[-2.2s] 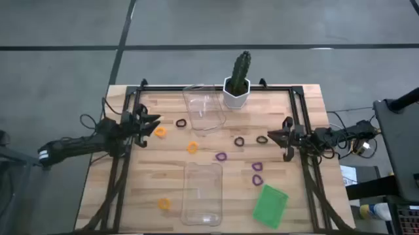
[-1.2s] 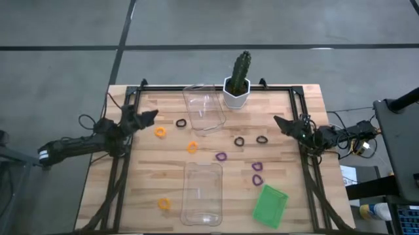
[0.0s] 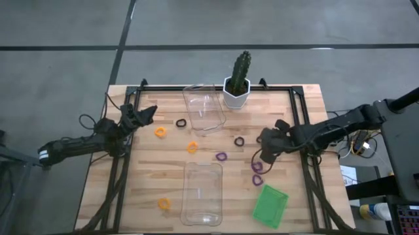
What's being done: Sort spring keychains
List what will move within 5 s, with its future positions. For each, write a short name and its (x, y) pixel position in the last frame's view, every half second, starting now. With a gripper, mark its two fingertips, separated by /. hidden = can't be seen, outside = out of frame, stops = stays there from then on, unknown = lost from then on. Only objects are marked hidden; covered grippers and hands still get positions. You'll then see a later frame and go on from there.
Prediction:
robot's left gripper: (159, 108)/(157, 108) (159, 108)/(157, 108) (159, 108)/(157, 108) (160, 108)/(158, 108) (160, 108)/(158, 108) (161, 109)/(159, 109) (161, 109)/(160, 109) (161, 109)/(160, 109) (162, 110)/(160, 109) (162, 110)/(160, 109) (167, 115)/(167, 113)
robot's right gripper: (263, 143)/(266, 138) (255, 136)/(257, 132) (263, 140)/(266, 136) (264, 146)/(266, 143) (263, 146)/(263, 142) (258, 143)/(259, 140) (260, 145)/(260, 143) (248, 138)/(248, 138) (216, 112)/(216, 112) (209, 114)/(209, 113) (200, 116)/(204, 108)

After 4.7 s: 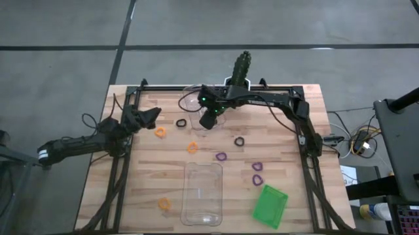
black spring keychain: (181, 123) (181, 123) (181, 123) (181, 123) (181, 123) hidden hidden hidden (190, 102) (199, 108) (201, 119)
robot's left gripper: (162, 110)/(160, 109) (168, 117)/(169, 117) (178, 124)/(180, 128) (178, 126)/(179, 131) (181, 124)/(182, 128) (181, 123)/(182, 127) (180, 127)/(180, 128) (173, 123)/(173, 123) (192, 103)/(192, 103) (197, 106)/(198, 109) (195, 95)/(197, 99)
robot's right gripper: (207, 116)/(209, 113) (199, 116)/(203, 107) (203, 123)/(206, 114) (206, 127)/(208, 117) (207, 127)/(209, 118) (207, 127)/(209, 118) (206, 127)/(209, 118) (209, 129)/(212, 119) (220, 131)/(224, 122) (224, 134)/(228, 126) (234, 139)/(238, 130)

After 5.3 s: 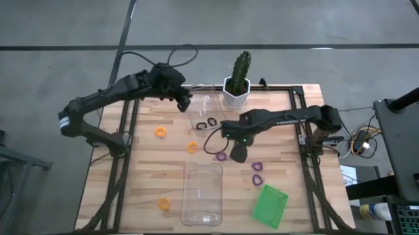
robot's right gripper: (238, 153)/(242, 145) (240, 142)/(245, 137) (241, 138)/(248, 135) (241, 142)/(247, 139) (244, 141)/(244, 141) (225, 123)/(225, 122) (211, 109)/(212, 109) (211, 115)/(216, 109) (235, 140)/(239, 135) (261, 157)/(266, 153) (262, 165)/(267, 162)

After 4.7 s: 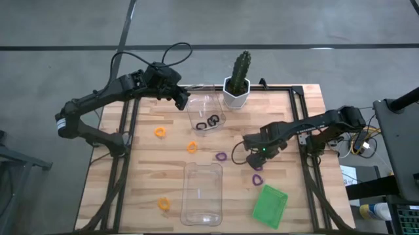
purple spring keychain: (257, 166) (257, 166) (257, 166) (257, 166) hidden (247, 187) (264, 199) hidden hidden hidden (270, 198)
robot's right gripper: (261, 163)/(266, 159) (258, 166)/(263, 164) (259, 166)/(265, 164) (261, 164)/(262, 164) (248, 156)/(248, 156) (231, 156)/(231, 156) (269, 202)/(269, 202) (275, 200)/(275, 200) (272, 208)/(274, 203) (257, 182)/(258, 177) (257, 179)/(259, 174)

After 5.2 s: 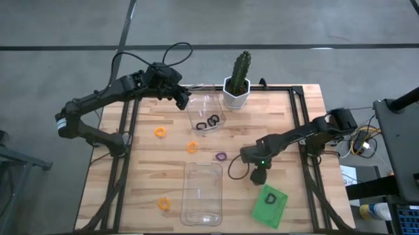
purple spring keychain: (257, 180) hidden hidden hidden (276, 208) hidden hidden hidden (266, 202) stops
robot's right gripper: (259, 179)/(261, 173) (257, 177)/(258, 172) (256, 168)/(256, 167) (258, 183)/(258, 183) (274, 204)/(274, 204) (266, 200)/(266, 200) (268, 198)/(268, 198) (266, 210)/(267, 206) (245, 172)/(245, 172) (223, 150)/(224, 150) (238, 166)/(241, 165)

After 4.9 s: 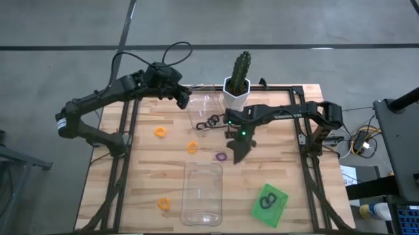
purple spring keychain: (221, 157) (221, 157) (221, 157) (221, 157) (221, 157) (232, 156) hidden hidden (273, 204) stops
robot's left gripper: (188, 88)/(191, 91) (188, 89)/(191, 91) (188, 89)/(191, 92) (188, 89)/(191, 92) (188, 89)/(191, 93) (188, 89)/(191, 92) (188, 89)/(191, 92) (188, 89)/(191, 92) (188, 89)/(191, 93) (188, 90)/(190, 93) (183, 104)/(184, 107)
robot's right gripper: (234, 164)/(237, 162) (232, 145)/(236, 143) (222, 151)/(227, 150) (223, 154)/(227, 152) (225, 155)/(227, 154) (234, 152)/(234, 152) (251, 175)/(251, 175) (267, 201)/(267, 201) (273, 201)/(274, 201) (272, 202)/(276, 198) (260, 187)/(266, 181)

